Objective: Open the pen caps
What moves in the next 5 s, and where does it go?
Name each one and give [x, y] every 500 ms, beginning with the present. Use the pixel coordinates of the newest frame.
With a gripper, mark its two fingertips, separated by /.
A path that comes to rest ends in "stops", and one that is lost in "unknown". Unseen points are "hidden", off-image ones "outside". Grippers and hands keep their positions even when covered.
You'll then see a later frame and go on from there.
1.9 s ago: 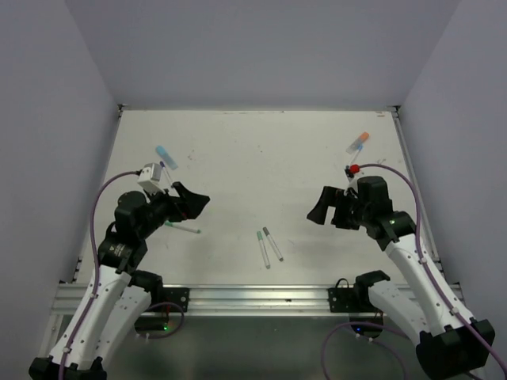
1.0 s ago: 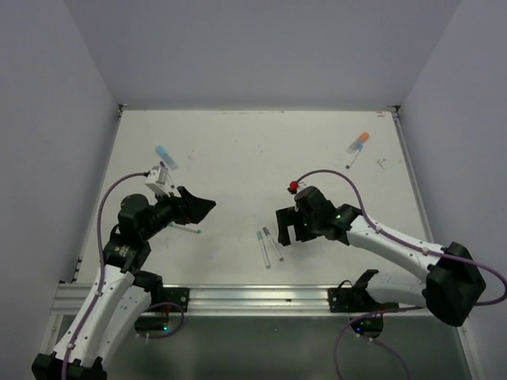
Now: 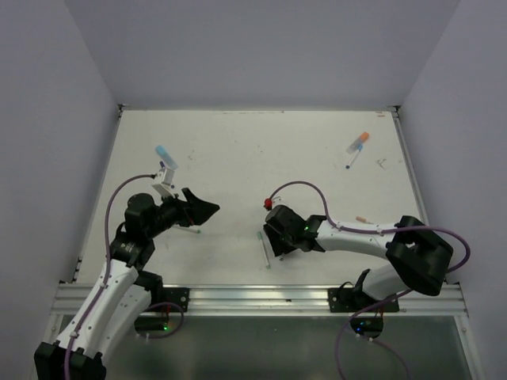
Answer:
white pen with grey end: [274, 245] [273, 241] [263, 238] [244, 238] [232, 234] [229, 232] [227, 231] [228, 232] [233, 225] [241, 218] [260, 210]
grey pen cap: hidden hidden [253, 223] [234, 223] [223, 219] [221, 217] [220, 216] [221, 215] [228, 210] [226, 202] [220, 194]
robot's left gripper: [203, 206]/[218, 206] [205, 208]/[219, 208] [217, 216]/[225, 214] [220, 212]/[224, 210] [220, 213]/[224, 211] [221, 214]/[224, 213] [223, 214]/[223, 214] [223, 214]/[223, 214] [225, 212]/[226, 212] [227, 200]/[228, 200] [214, 188]/[214, 188]
robot's right gripper: [273, 249]/[285, 244] [273, 243]/[275, 242] [266, 240]/[267, 239] [244, 240]/[244, 239] [230, 234]/[231, 234] [228, 233]/[229, 233] [218, 237]/[238, 225] [219, 236]/[226, 231] [226, 232]/[229, 231] [227, 224]/[229, 222] [249, 224]/[252, 222]

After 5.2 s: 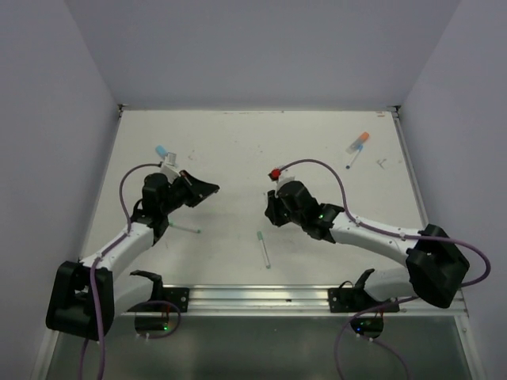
white pen with grey end: [268, 207] [286, 179] [286, 177] [282, 182] stops
grey pen cap: [217, 190] [224, 177] [222, 180] [222, 180] [222, 180] [222, 180] [222, 180] [222, 180] [222, 180] hidden [222, 180]
white pen with light green end: [264, 251] [264, 251] [264, 251] [264, 251] [264, 251] [264, 251] [264, 251] [264, 251] [264, 251] [265, 249] [266, 224]
light green pen cap: [259, 235] [259, 235] [259, 235] [259, 235] [259, 235] [259, 235] [259, 235] hidden hidden hidden [260, 207]
robot's left gripper: [217, 187]/[217, 186] [225, 175]/[225, 175] [222, 180]/[222, 180] [219, 179]/[223, 178] [212, 183]/[224, 180] [203, 178]/[221, 173] [200, 170]/[219, 164] [202, 174]/[220, 168] [209, 176]/[225, 170] [219, 178]/[230, 175] [242, 195]/[254, 193]
robot's right gripper: [266, 212]/[269, 211] [281, 182]/[285, 182] [282, 181]/[285, 180] [279, 180]/[288, 180] [281, 185]/[292, 184] [266, 192]/[288, 186] [254, 217]/[272, 214] [256, 239]/[273, 233] [260, 252]/[269, 248] [263, 249]/[264, 249] [265, 222]/[266, 222]

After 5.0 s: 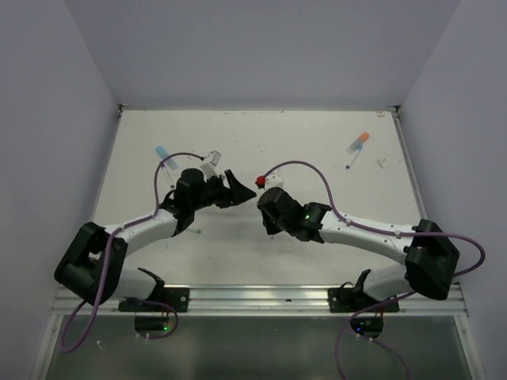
white pen with light green end: [266, 222] [265, 221] [264, 218] [264, 217] [262, 216] [258, 211] [252, 205] [255, 208] [255, 223] [256, 218] [256, 215]
light green pen cap: [260, 207] [259, 205] [259, 202] [258, 201] [257, 201] hidden [248, 188] [251, 191] [248, 206] [250, 202] [251, 199]
robot's left gripper: [243, 196]/[255, 194] [255, 204]/[265, 202] [259, 203]/[263, 201] [261, 202]/[262, 201] [260, 202]/[261, 201] [252, 193]/[253, 192] [247, 189]/[247, 189] [251, 189]/[252, 189] [254, 186]/[255, 185] [253, 190]/[255, 190] [255, 194]/[256, 194]
robot's right gripper: [265, 222]/[266, 221] [264, 220]/[265, 220] [265, 217]/[266, 216] [260, 218]/[267, 215] [263, 217]/[265, 217] [259, 209]/[261, 208] [248, 209]/[249, 208] [251, 213]/[252, 213] [252, 225]/[253, 225] [253, 220]/[254, 219] [253, 217]/[254, 217]

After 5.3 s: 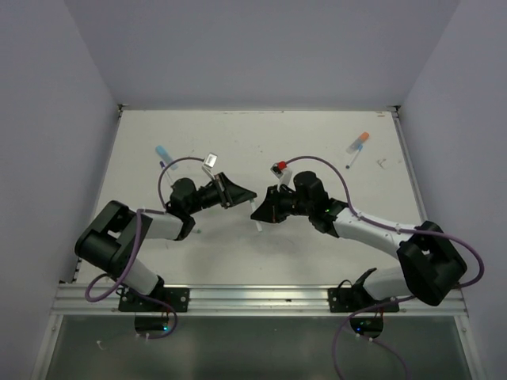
white pen with light green end: [256, 214] [258, 209] [255, 200] [256, 202] [253, 198] [251, 202] [248, 213] [243, 215] [235, 208] [233, 204] hidden
light green pen cap: [252, 198] [254, 193] [250, 184] [251, 185] [247, 181] [243, 186] [239, 198] [234, 200] [228, 193] [227, 190] hidden
robot's left gripper: [255, 194]/[256, 194] [256, 193]/[257, 193] [254, 179]/[255, 178] [253, 183]/[254, 183] [248, 177]/[249, 176] [242, 178]/[243, 177] [230, 178]/[238, 174] [226, 184]/[235, 177] [231, 192]/[235, 186] [231, 189]/[232, 189] [222, 148]/[223, 147]
robot's right gripper: [252, 215]/[254, 215] [253, 213]/[254, 213] [257, 198]/[259, 197] [254, 204]/[255, 204] [248, 200]/[249, 199] [249, 199]/[251, 198] [246, 214]/[248, 213] [241, 217]/[243, 217] [231, 210]/[233, 209] [231, 206]/[233, 206] [248, 206]/[250, 204]

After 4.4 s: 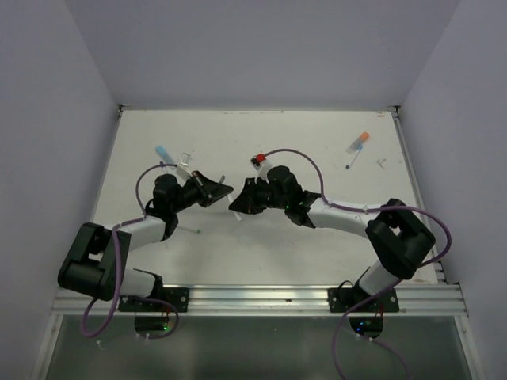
white pen with light green end: [233, 204] hidden [294, 186] [291, 187] [289, 185] [288, 181] stops
light green pen cap: [227, 190] hidden hidden [229, 177] [229, 177] [231, 177] [231, 177] hidden [231, 177] stops
robot's left gripper: [232, 189]/[232, 188] [226, 152]/[226, 151] [221, 161]/[221, 161] [229, 180]/[230, 180] [225, 179]/[227, 178] [225, 178]/[232, 178] [228, 176]/[239, 176] [247, 166]/[261, 168] [250, 195]/[261, 198] [247, 206]/[258, 209] [247, 208]/[257, 211]
robot's right gripper: [231, 206]/[232, 206] [243, 205]/[245, 204] [290, 185]/[292, 185] [289, 188]/[291, 188] [288, 186]/[291, 186] [287, 182]/[289, 182] [283, 181]/[290, 181] [322, 167]/[338, 170] [365, 181]/[381, 191] [370, 199]/[382, 212] [369, 213]/[378, 225]

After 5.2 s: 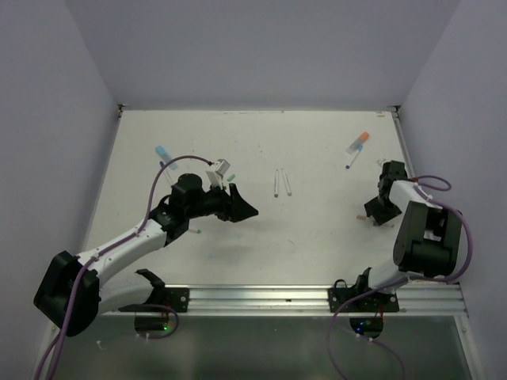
white pen with peach end: [376, 222] [367, 214] [338, 204] [304, 195] [274, 187] [271, 189] [268, 191] [267, 192] hidden hidden [261, 176]
peach pen cap: [361, 218] [355, 222] [330, 216] [299, 209] [273, 203] [270, 204] hidden hidden hidden hidden hidden
robot's left gripper: [247, 208]/[257, 211] [247, 208]/[258, 211] [259, 214]/[267, 214] [266, 209]/[274, 208] [271, 212]/[279, 211] [273, 210]/[278, 210] [274, 210]/[276, 210] [272, 213]/[274, 213] [262, 201]/[264, 201] [248, 202]/[250, 202] [257, 200]/[258, 201]
robot's right gripper: [369, 216]/[375, 224] [367, 219]/[367, 219] [316, 202]/[317, 202] [283, 194]/[283, 194] [272, 193]/[272, 193] [269, 195]/[270, 195] [266, 197]/[267, 197] [262, 198]/[265, 200] [258, 189]/[260, 189] [243, 190]/[244, 190] [254, 182]/[255, 183]

